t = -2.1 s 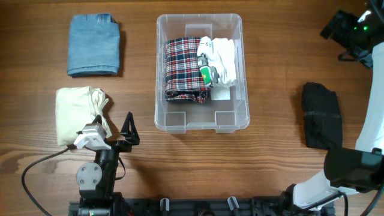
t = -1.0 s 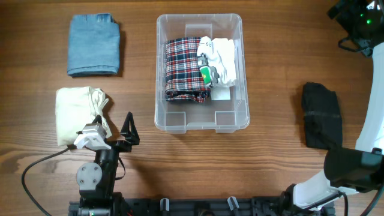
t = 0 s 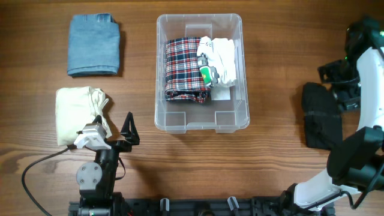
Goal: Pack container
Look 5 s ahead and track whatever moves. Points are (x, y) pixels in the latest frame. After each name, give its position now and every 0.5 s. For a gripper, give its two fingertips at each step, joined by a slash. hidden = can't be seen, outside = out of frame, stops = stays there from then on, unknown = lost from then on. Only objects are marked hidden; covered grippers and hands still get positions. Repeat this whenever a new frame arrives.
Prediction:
black folded garment: (322, 116) (323, 112) (324, 104) (322, 89) (321, 83) (321, 83) (321, 83) (321, 83) (320, 83) (320, 76) (313, 46)
robot's right gripper: (327, 86)/(343, 113) (312, 105)/(326, 131) (306, 91)/(320, 116) (280, 58)/(295, 78) (324, 61)/(346, 84) (326, 75)/(341, 98) (326, 80)/(336, 102) (322, 80)/(331, 102) (317, 78)/(324, 98) (320, 83)/(322, 90) (329, 47)/(327, 50)

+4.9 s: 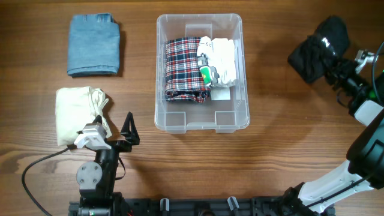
black folded garment: (319, 49) (289, 35) (321, 2) (304, 22) (255, 51) (216, 70) (213, 87) (210, 99) stops
robot's right gripper: (325, 54)/(323, 57) (298, 35)/(294, 38) outside (311, 21)/(314, 28) (255, 54)/(262, 56) (216, 82)/(225, 82) (216, 90)/(223, 86) (217, 104)/(222, 93) (209, 88)/(227, 66) (209, 103)/(226, 86) (206, 108)/(222, 92)

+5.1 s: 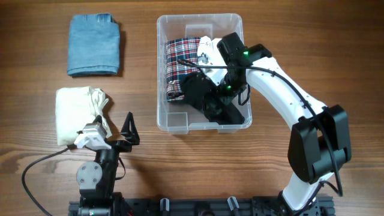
black folded garment: (211, 99) (211, 99) (219, 106) (212, 109) (212, 115) (212, 115) (211, 119) (211, 124) (210, 127) (207, 121) (205, 115)
clear plastic bin: (203, 73) (203, 73) (208, 81) (208, 81) (208, 81) (208, 81) (208, 81) (208, 85) (209, 88) (207, 84) (205, 78)
robot's right gripper: (205, 110)/(222, 93) (211, 103)/(219, 96) (219, 109)/(224, 102) (215, 110)/(217, 98) (215, 93)/(219, 83) (218, 94)/(218, 94) (211, 110)/(211, 110) (210, 126)/(210, 126) (209, 133)/(210, 133) (203, 122)/(203, 122) (203, 112)/(203, 112)

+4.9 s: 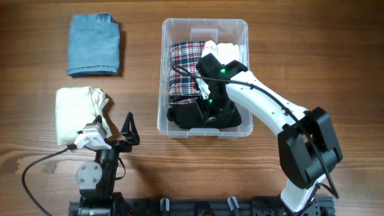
robot's right gripper: (205, 120)/(205, 120) (201, 114)/(201, 114) (198, 111)/(198, 111) (182, 127)/(183, 127) (181, 124)/(181, 124) (189, 103)/(189, 103) (192, 117)/(192, 117) (212, 110)/(212, 110) (217, 123)/(217, 123) (202, 103)/(202, 103) (195, 116)/(195, 116)

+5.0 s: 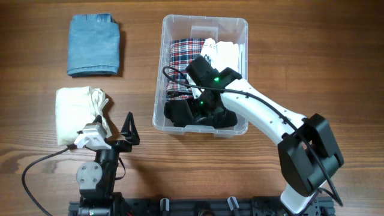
robot's left gripper: (101, 116)/(131, 113) (101, 116)/(131, 113) (101, 116)/(131, 113) (101, 116)/(131, 113) (101, 116)/(131, 113) (101, 116)/(131, 113) (100, 112)/(130, 111) (80, 90)/(116, 87) (56, 85)/(90, 72) (0, 114)/(34, 89) (25, 118)/(50, 98)
robot's right gripper: (195, 116)/(195, 116) (194, 115)/(194, 115) (237, 60)/(256, 60) (332, 44)/(363, 65) (338, 51)/(368, 73) stops

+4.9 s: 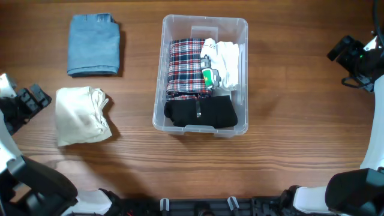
cream folded cloth: (82, 116) (82, 116) (83, 115) (88, 113) (91, 112) (93, 110) (110, 91) (137, 62) (164, 34) (206, 36) (220, 44)
robot's left gripper: (19, 119)/(48, 99) (47, 122)/(66, 105) (61, 126)/(77, 109) (76, 124)/(88, 108) (79, 122)/(90, 107) (80, 116)/(86, 108) (83, 112)/(85, 110) (72, 98)/(74, 95) (146, 37)/(151, 36) (200, 40)/(205, 39) (210, 50)/(215, 50)

